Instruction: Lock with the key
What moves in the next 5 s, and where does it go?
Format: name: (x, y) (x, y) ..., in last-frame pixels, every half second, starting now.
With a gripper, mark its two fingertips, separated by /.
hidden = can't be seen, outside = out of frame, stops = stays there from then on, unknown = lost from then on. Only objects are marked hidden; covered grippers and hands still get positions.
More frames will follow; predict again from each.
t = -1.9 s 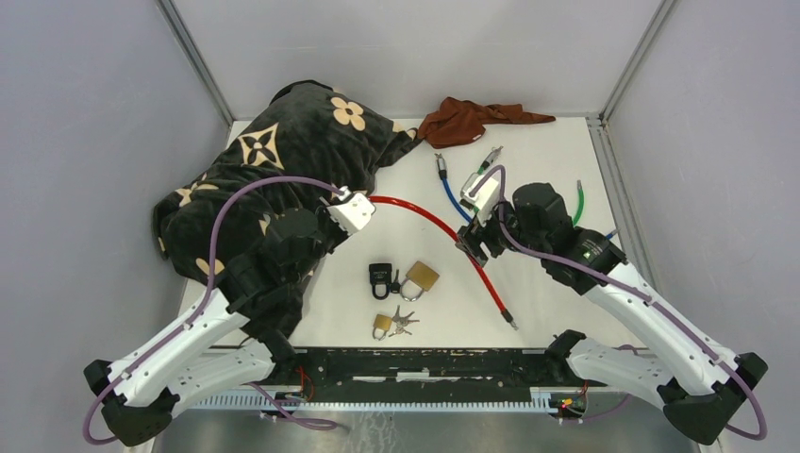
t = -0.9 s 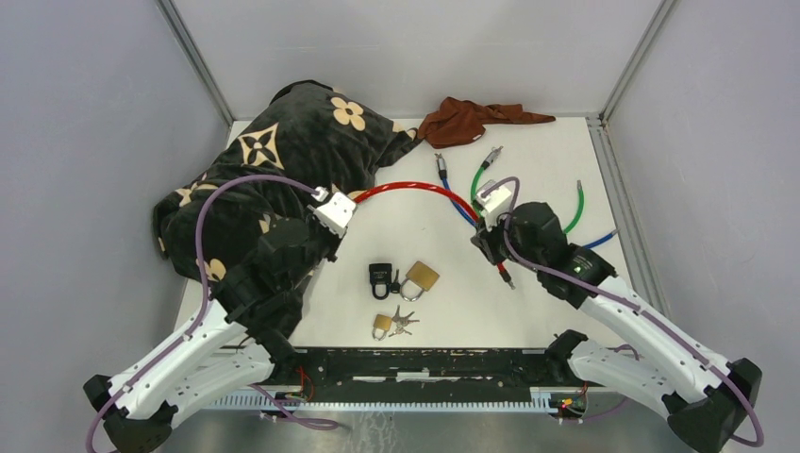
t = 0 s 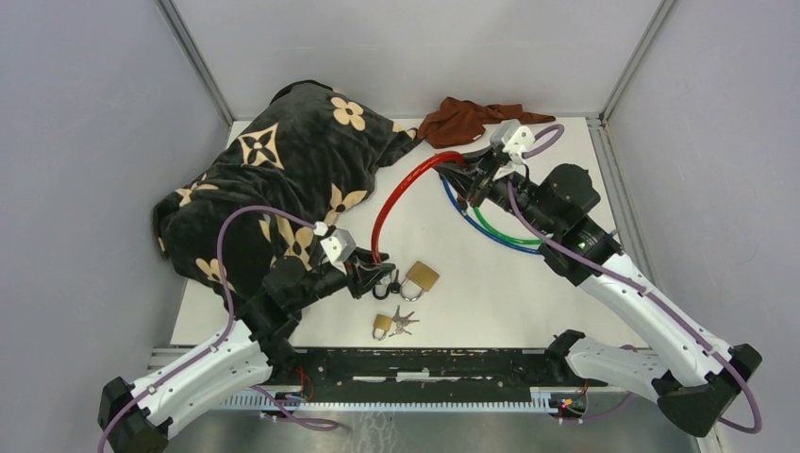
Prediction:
red cable lock: (412, 196) (409, 197) (405, 198) (401, 199) (399, 199) (386, 204) (375, 209) (399, 235) (420, 259) (410, 227) (397, 179)
silver cable lock keys: (384, 285) (376, 289) (367, 295) (362, 295) (360, 292) (374, 276) (391, 261) (398, 249) (403, 239) (391, 238) (373, 238)
robot's left gripper: (389, 256)/(395, 263) (391, 264)/(395, 272) (376, 244)/(389, 265) (362, 246)/(379, 273) (362, 256)/(371, 270) (372, 249)/(373, 251) (360, 245)/(361, 247) (382, 276)/(383, 278) (402, 280)/(402, 282) (402, 242)/(403, 244) (371, 204)/(373, 205)
robot's right gripper: (435, 161)/(438, 157) (434, 163)/(437, 158) (439, 160)/(442, 156) (438, 164)/(441, 161) (440, 162)/(443, 158) (434, 156)/(437, 152) (388, 150)/(390, 145) (389, 167)/(391, 162) (398, 188)/(399, 182) (404, 179)/(406, 173) (418, 154)/(421, 150)

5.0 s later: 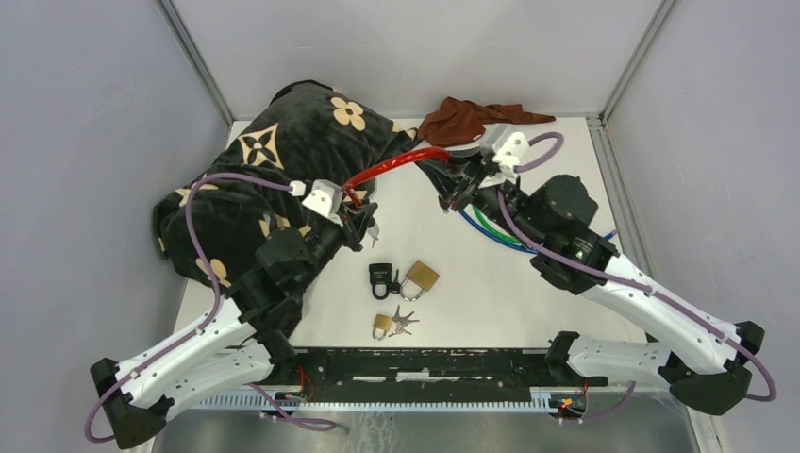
red cable lock: (395, 180) (419, 177) (430, 194) (437, 201) (440, 201) (442, 200) (453, 218) (465, 237) (477, 215) (482, 194) (478, 194)
silver cable lock keys: (374, 235) (366, 265) (364, 272) (365, 270) (367, 262) (365, 255) (394, 246) (427, 237) (433, 233) (426, 215) (424, 214)
robot's left gripper: (372, 200)/(374, 201) (372, 235)/(373, 235) (368, 241)/(374, 247) (356, 230)/(375, 246) (366, 230)/(383, 244) (374, 228)/(378, 230) (413, 227)/(413, 234) (441, 269)/(440, 274) (430, 215)/(433, 223) (416, 190)/(420, 198) (412, 188)/(416, 195)
robot's right gripper: (416, 155)/(420, 151) (467, 143)/(471, 141) (471, 192)/(475, 190) (483, 208)/(486, 207) (477, 211)/(481, 210) (475, 215)/(478, 214) (463, 141)/(466, 137) (436, 172)/(437, 167) (474, 146)/(476, 141) (466, 144)/(467, 140) (457, 145)/(458, 140)

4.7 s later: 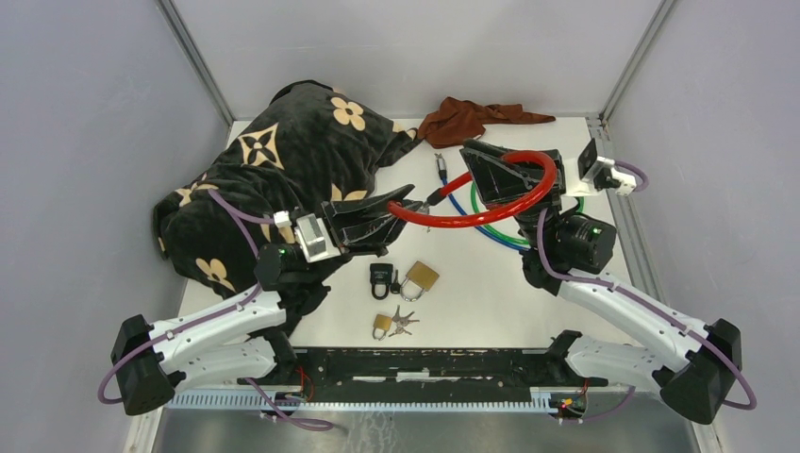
red cable lock: (481, 194) (475, 193) (470, 192) (471, 187) (462, 182) (469, 210) (488, 245) (520, 242) (558, 234) (442, 226) (417, 215)
silver cable lock keys: (426, 216) (422, 213) (418, 210) (412, 206) (404, 209) (406, 215) (418, 228) (510, 299) (630, 396) (397, 342) (417, 317)
robot's left gripper: (414, 189)/(418, 196) (410, 187)/(414, 195) (407, 186)/(411, 194) (405, 177)/(409, 184) (391, 172)/(396, 179) (394, 184)/(398, 192) (422, 201)/(424, 210) (399, 188)/(400, 194) (406, 183)/(407, 184) (408, 201)/(423, 226) (376, 183)/(397, 200)
robot's right gripper: (464, 147)/(465, 142) (457, 145)/(458, 140) (455, 144)/(456, 139) (459, 140)/(460, 135) (446, 129)/(447, 124) (436, 173)/(436, 165) (468, 212)/(468, 204) (447, 201)/(448, 194) (444, 165)/(447, 159) (449, 128)/(453, 126) (446, 138)/(449, 135)

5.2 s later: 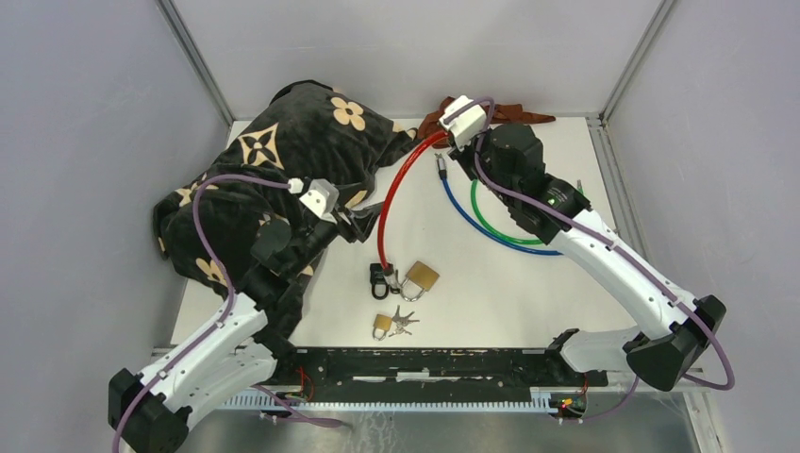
red cable lock: (408, 190) (426, 172) (434, 165) (434, 166) (436, 166) (439, 163) (436, 163) (442, 164) (463, 182) (457, 168) (452, 165)
silver cable lock keys: (395, 285) (402, 271) (407, 265) (411, 270) (409, 268) (403, 253) (413, 248) (435, 215) (447, 207) (443, 198) (445, 193)
robot's left gripper: (365, 185)/(386, 202) (351, 181)/(371, 202) (381, 225)/(392, 243) (395, 228)/(407, 246) (387, 226)/(400, 250) (390, 219)/(401, 230) (403, 220)/(403, 220) (410, 190)/(410, 190) (415, 206)/(416, 207) (402, 180)/(403, 181) (398, 176)/(399, 177)
robot's right gripper: (458, 141)/(462, 138) (477, 131)/(481, 128) (479, 129)/(482, 126) (477, 131)/(481, 128) (489, 129)/(493, 126) (493, 142)/(497, 139) (488, 145)/(492, 142) (460, 118)/(463, 115) (487, 127)/(489, 122) (475, 123)/(477, 118) (468, 125)/(470, 120)

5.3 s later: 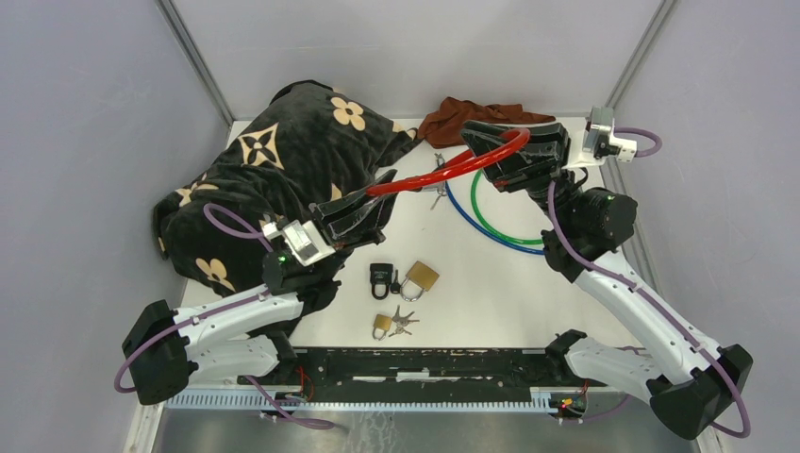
red cable lock: (450, 164) (455, 160) (459, 163) (453, 159) (447, 155) (440, 150) (430, 142) (421, 143) (408, 169) (394, 194) (381, 209)
silver cable lock keys: (439, 195) (441, 192) (433, 191) (421, 190) (410, 188) (407, 186) (415, 183) (410, 178) (418, 165) (423, 173) (427, 165)
robot's left gripper: (397, 175)/(398, 176) (404, 168)/(405, 169) (403, 160)/(404, 160) (399, 154)/(400, 155) (395, 149)/(395, 150) (392, 148)/(393, 149) (390, 148)/(391, 149) (386, 148)/(387, 149) (375, 149)/(376, 149) stops
robot's right gripper: (465, 125)/(467, 121) (462, 123)/(464, 119) (476, 132)/(477, 128) (474, 132)/(475, 128) (460, 127)/(461, 124) (454, 125)/(456, 121) (439, 133)/(440, 130) (422, 141)/(424, 133) (410, 164)/(414, 136) (403, 173)/(408, 140) (401, 171)/(406, 139)

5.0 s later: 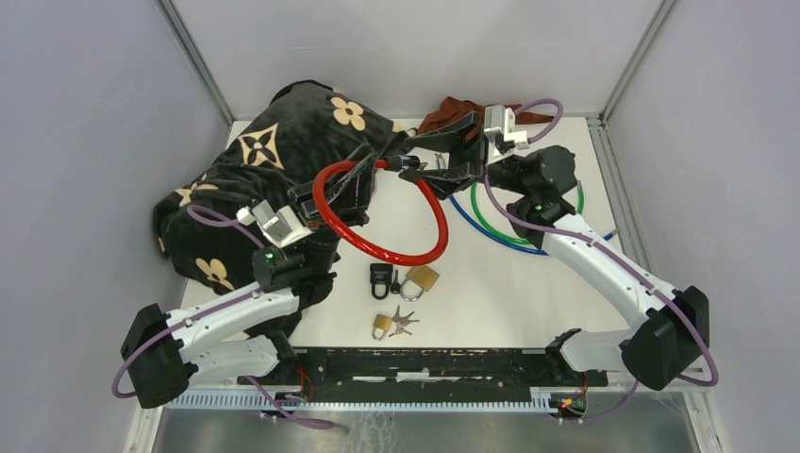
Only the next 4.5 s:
red cable lock: (381, 210) (376, 192) (375, 171) (375, 148) (377, 147) (381, 164) (385, 182) (380, 185) (369, 163) (370, 149)
silver cable lock keys: (426, 165) (431, 159) (426, 160) (419, 162) (416, 163) hidden hidden hidden hidden (416, 190)
robot's left gripper: (370, 149)/(371, 150) (369, 145)/(370, 145) (369, 138)/(370, 138) (377, 132)/(377, 132) (376, 136)/(377, 136) (382, 155)/(390, 164) (395, 158)/(405, 175) (415, 179)/(418, 188) (412, 177)/(415, 186) (410, 175)/(413, 181)
robot's right gripper: (401, 171)/(406, 140) (401, 165)/(405, 141) (400, 165)/(405, 140) (396, 163)/(400, 147) (395, 169)/(397, 159) (395, 176)/(395, 166) (393, 180)/(393, 170) (394, 201)/(392, 190) (393, 203)/(392, 191) (392, 205)/(393, 169)

